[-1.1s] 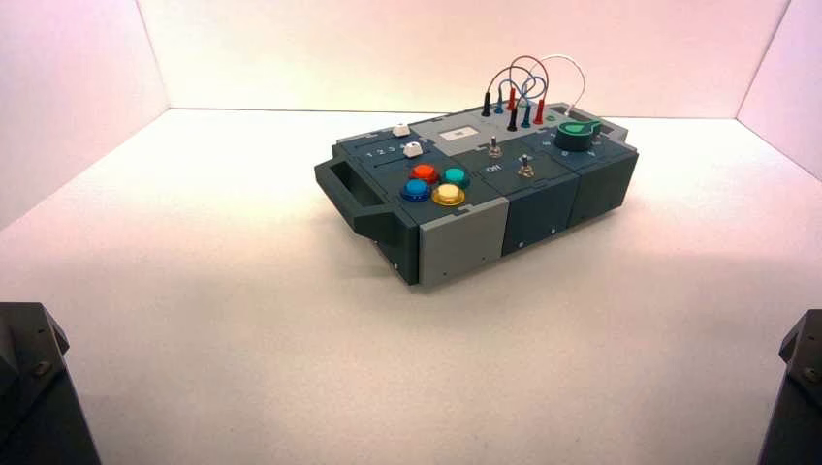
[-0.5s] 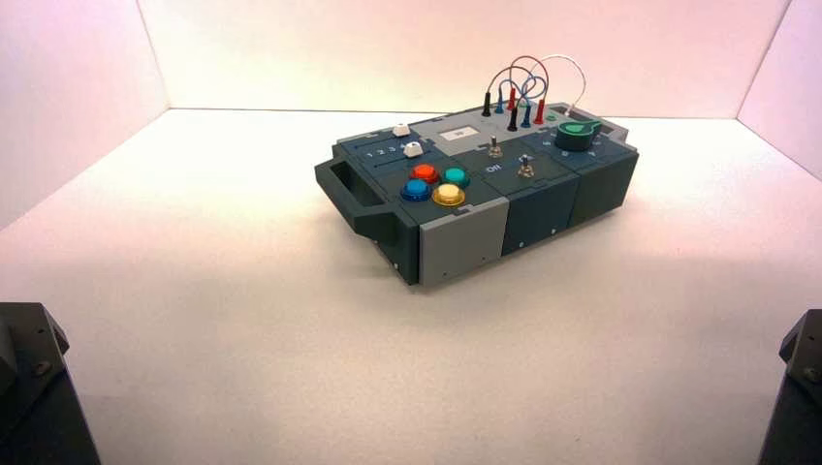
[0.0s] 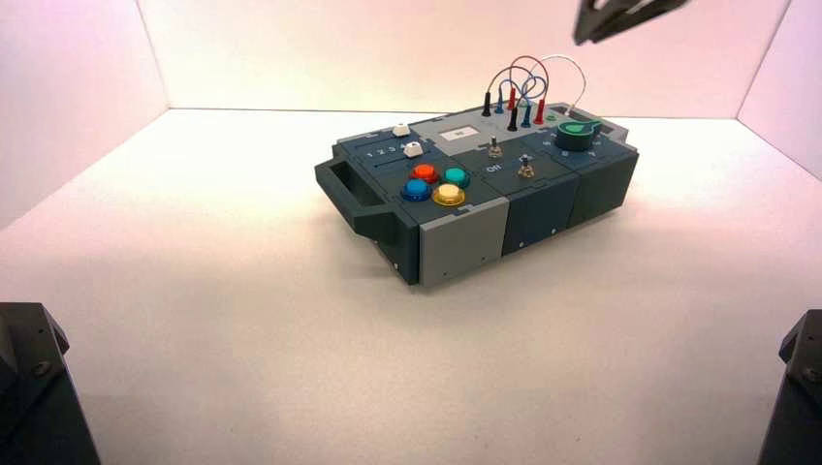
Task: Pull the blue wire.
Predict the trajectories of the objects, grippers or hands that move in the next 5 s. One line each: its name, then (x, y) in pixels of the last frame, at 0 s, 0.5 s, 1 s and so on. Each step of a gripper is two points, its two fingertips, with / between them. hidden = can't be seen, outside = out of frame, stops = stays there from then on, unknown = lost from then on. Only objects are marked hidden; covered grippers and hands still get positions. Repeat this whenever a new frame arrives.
black robot gripper: (577, 44)/(595, 41) (552, 79)/(572, 78) (540, 106)/(559, 104) (527, 116)/(544, 113) (520, 119)/(537, 117) (519, 120)/(535, 118) (519, 122)/(534, 119) (522, 121)/(531, 119) (524, 120)/(530, 118) (527, 111)/(532, 111) (528, 108)/(533, 108)

